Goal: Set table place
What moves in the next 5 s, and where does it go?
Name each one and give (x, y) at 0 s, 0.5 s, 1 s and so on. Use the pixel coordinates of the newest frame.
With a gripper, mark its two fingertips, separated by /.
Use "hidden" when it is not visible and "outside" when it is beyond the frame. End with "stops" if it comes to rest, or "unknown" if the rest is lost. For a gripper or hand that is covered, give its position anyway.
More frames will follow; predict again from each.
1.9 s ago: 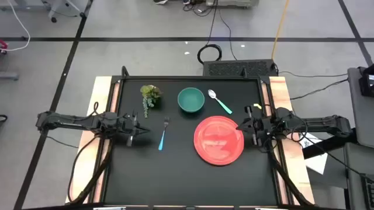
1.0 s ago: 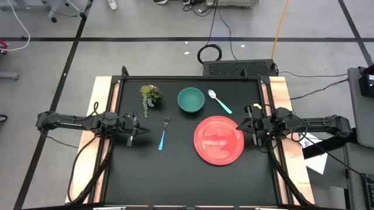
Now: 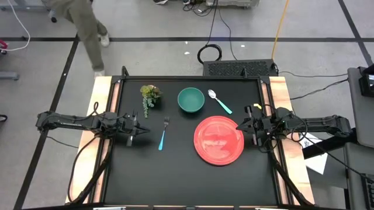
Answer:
right gripper: (236, 128)/(236, 129) (236, 128)/(236, 129) (236, 128)/(236, 129) (236, 128)/(236, 129) (236, 128)/(236, 129) (236, 128)/(236, 129) (236, 128)/(236, 129) (237, 127)/(237, 128) (234, 118)/(234, 119) (230, 113)/(230, 115) (231, 107)/(230, 109)

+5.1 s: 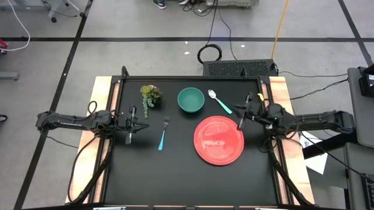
right gripper: (231, 106)/(230, 107) (219, 102)/(218, 103) (213, 99)/(212, 100) (206, 96)/(206, 97) (200, 93)/(200, 94) (196, 83)/(196, 84) (194, 79)/(194, 80) (195, 83)/(196, 84) (197, 89)/(198, 91) (197, 94)/(200, 98) (197, 95)/(203, 102)

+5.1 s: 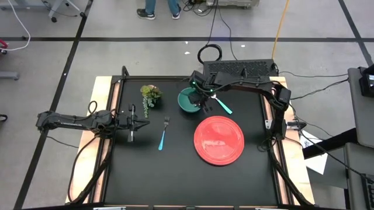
green bowl: (191, 100) (191, 100) (191, 100) (191, 100) (191, 100) (191, 99) (191, 99) (190, 99) (192, 97) (192, 105) (193, 107)
right gripper: (197, 96)/(203, 103) (197, 98)/(203, 105) (196, 101)/(203, 108) (197, 102)/(203, 109) (197, 103)/(203, 109) (198, 104)/(202, 109) (199, 106)/(201, 108) (199, 106)/(200, 108) (201, 103)/(203, 106) (202, 110)/(203, 113) (203, 112)/(205, 114)

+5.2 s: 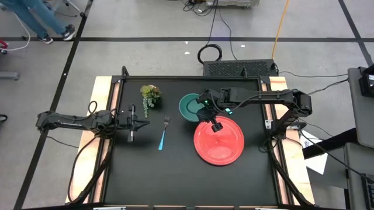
green bowl: (193, 108) (198, 112) (203, 116) (207, 119) (212, 121) (213, 127) (212, 127) (214, 132) (221, 131) (222, 134) (223, 136)
right gripper: (203, 113)/(205, 115) (208, 117)/(210, 119) (213, 122)/(214, 124) (217, 125)/(219, 128) (221, 128)/(223, 131) (221, 135)/(223, 138) (220, 135)/(222, 138) (223, 140)/(224, 142) (228, 139)/(230, 142) (229, 143)/(231, 145) (230, 145)/(231, 147)

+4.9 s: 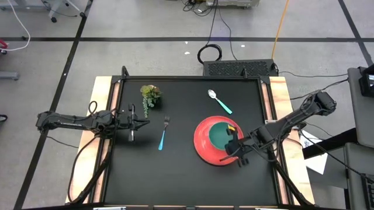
right gripper: (230, 145)/(231, 148) (229, 145)/(231, 147) (230, 145)/(231, 148) (229, 146)/(231, 148) (229, 147)/(231, 149) (228, 148)/(230, 150) (228, 149)/(230, 151) (228, 149)/(230, 152) (228, 149)/(231, 153) stops

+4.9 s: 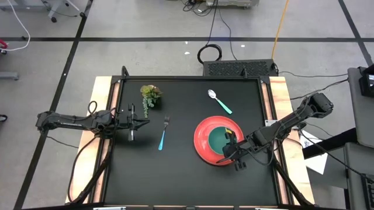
right gripper: (226, 146)/(233, 155) (225, 148)/(231, 155) (223, 151)/(231, 156) (224, 146)/(229, 150) (226, 139)/(227, 140) (228, 134)/(228, 135) (229, 129)/(229, 131) (231, 125)/(231, 126) (235, 124)/(235, 125) (242, 116)/(242, 117) (241, 125)/(241, 126)

